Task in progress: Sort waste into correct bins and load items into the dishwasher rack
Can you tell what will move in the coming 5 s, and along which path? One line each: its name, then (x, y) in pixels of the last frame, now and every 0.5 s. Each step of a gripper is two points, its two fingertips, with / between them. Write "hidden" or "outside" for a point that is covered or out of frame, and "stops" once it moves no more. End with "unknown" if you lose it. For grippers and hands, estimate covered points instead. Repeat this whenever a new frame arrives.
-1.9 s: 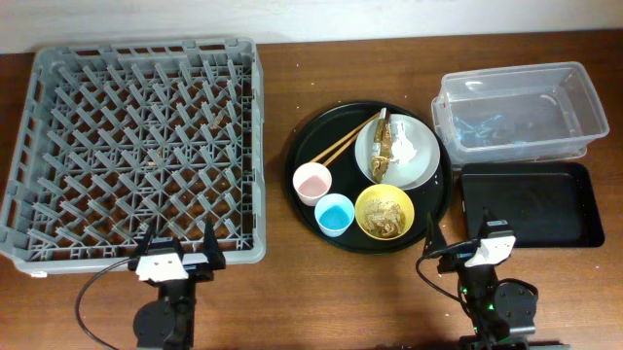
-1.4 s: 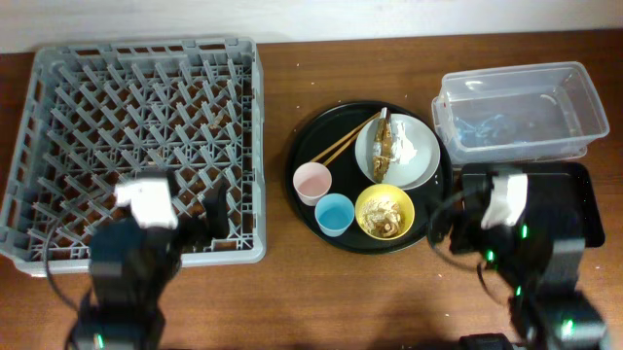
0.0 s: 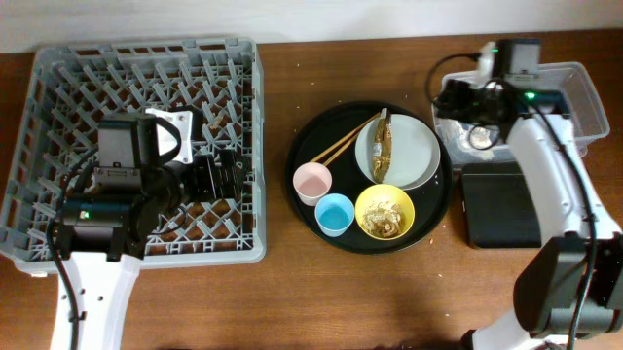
gold wrapper: (382, 146) (427, 135) (485, 122) (481, 119) (477, 116) hidden (485, 103) (485, 103) hidden hidden (485, 103)
small white paper wad: hidden hidden (408, 137) hidden hidden hidden (479, 122) (479, 122) hidden hidden hidden
blue cup: (334, 215) (334, 215) (334, 215) (334, 215) (334, 215) (335, 216) (342, 221) (274, 164) (261, 161) (249, 161) (134, 192)
robot's left gripper: (198, 167)/(247, 163) (198, 170)/(247, 165) (198, 170)/(247, 165) (198, 170)/(247, 165) (198, 172)/(247, 167) (190, 156)/(243, 161) (187, 150)/(236, 149) (221, 144)/(225, 146) (266, 161)/(267, 169) (227, 170)/(249, 166) (89, 213)/(118, 190)
robot's right gripper: (429, 101)/(459, 107) (386, 148)/(388, 149) (476, 94)/(501, 104) (402, 135)/(421, 136) (467, 86)/(467, 86) (376, 168)/(399, 167) (361, 219)/(362, 219) (294, 150)/(294, 150) (287, 147)/(287, 147) (334, 124)/(354, 117) (354, 160)/(390, 160)

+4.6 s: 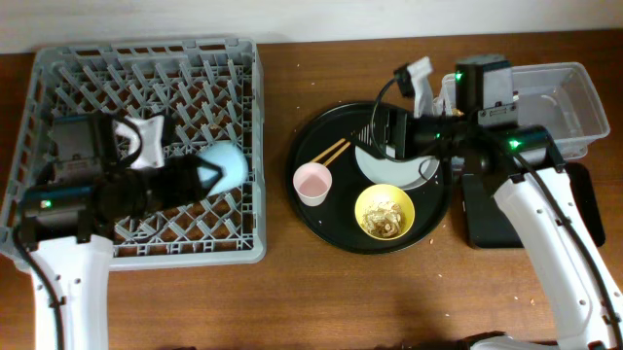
blue cup: (220, 168) (113, 197) (127, 209) (124, 207) (123, 206) (123, 206) (123, 206) (123, 206) (123, 206) hidden hidden
pink cup: (311, 183) (311, 183) (311, 183) (310, 166) (305, 154) (291, 156) (293, 153) (253, 159) (177, 176) (178, 192) (177, 202)
robot's left gripper: (196, 180)/(222, 172) (92, 210)/(120, 187) (106, 214)/(141, 186) (147, 159)/(183, 139) (199, 135)/(210, 123) (290, 151)/(291, 155) (290, 150)/(289, 154) (263, 156)/(279, 155) (152, 192)/(184, 181) (153, 213)/(194, 199) (164, 163)/(206, 151)
robot's right gripper: (344, 135)/(370, 135) (354, 160)/(390, 160) (343, 170)/(381, 164) (326, 179)/(333, 178) (326, 133)/(326, 133) (302, 138)/(302, 138) (300, 133)/(300, 132) (325, 115)/(349, 99) (355, 150)/(392, 149) (347, 158)/(386, 155) (347, 184)/(379, 177)

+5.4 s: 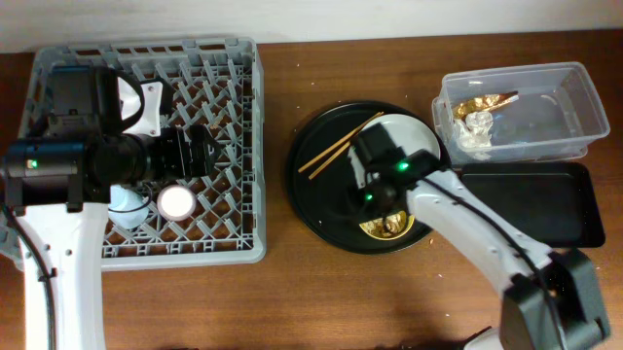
yellow bowl: (385, 212) (388, 209) (437, 199) (486, 189) (510, 185) (476, 192) (383, 199) (365, 212) (366, 212) (371, 210) (377, 208)
food scraps: (384, 219) (387, 217) (435, 216) (483, 216) (511, 216) stops
robot's left gripper: (166, 158)/(220, 150) (166, 158)/(220, 150) (166, 158)/(220, 150) (166, 158)/(220, 150) (166, 158)/(220, 150) (166, 158)/(220, 150) (167, 158)/(221, 150) (170, 148)/(222, 141) (296, 139)/(324, 152) (315, 150)/(325, 157) (321, 160)/(321, 160)
robot's right gripper: (350, 213)/(366, 209) (362, 216)/(362, 216) (467, 154)/(467, 154) (513, 176)/(513, 176) (515, 172)/(515, 172) (488, 176)/(488, 176) (345, 216)/(345, 216) (338, 221)/(366, 206) (406, 171)/(442, 179) stops

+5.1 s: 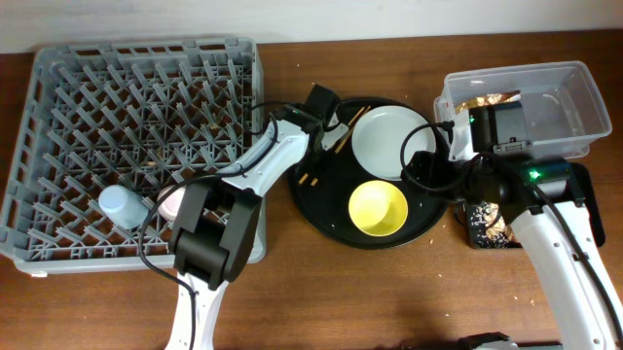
yellow bowl: (378, 208) (378, 208) (378, 208) (378, 208) (378, 208) (379, 207) (379, 207) (363, 197) (337, 180) hidden hidden
wooden chopstick: (332, 145) (303, 143) (274, 142) (250, 141) stops
wooden chopstick: (341, 146) (341, 146) (341, 146) (341, 146) (341, 146) (295, 119) (256, 122) (240, 123) stops
robot's left gripper: (319, 164)/(319, 164) (245, 130)/(245, 130) (239, 154)/(251, 154) (309, 137)/(322, 141) (325, 166)/(335, 171) (287, 140)/(287, 140) (240, 157)/(248, 156) (340, 172)/(353, 174) (325, 190)/(325, 190) (137, 122)/(137, 122) (98, 130)/(98, 130)

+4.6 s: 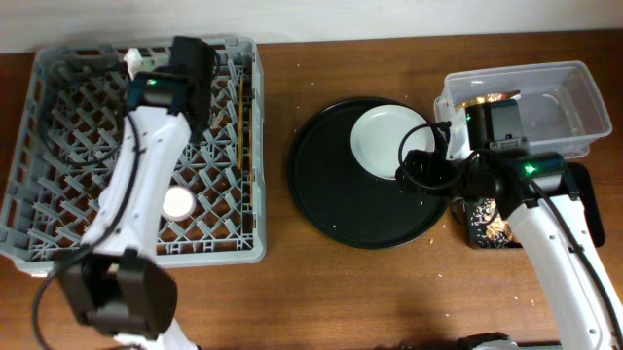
pale grey plate: (393, 142) (393, 142) (393, 142) (393, 142) (287, 112) (219, 108) (209, 143) (205, 157) stops
robot's left gripper: (119, 123)/(119, 123) (106, 129)/(106, 129) (167, 148)/(189, 148) (344, 145)/(364, 147) (328, 157)/(328, 157) (145, 121)/(145, 121) (163, 139)/(212, 139) (78, 242)/(155, 228) (78, 303)/(154, 289) stops
robot's right gripper: (398, 175)/(442, 184) (398, 175)/(442, 184) (398, 174)/(442, 183) (397, 174)/(442, 184) (397, 176)/(442, 185) (397, 176)/(442, 186) (397, 174)/(442, 182) (431, 197)/(484, 187) (429, 183)/(487, 160) (411, 223)/(460, 204) (410, 225)/(459, 205)

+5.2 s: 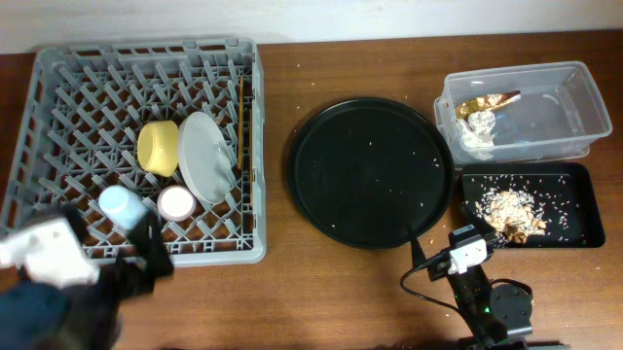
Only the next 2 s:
robot's left gripper: (81, 230)/(151, 209) (141, 226)/(188, 209) (146, 232)/(192, 216) stops

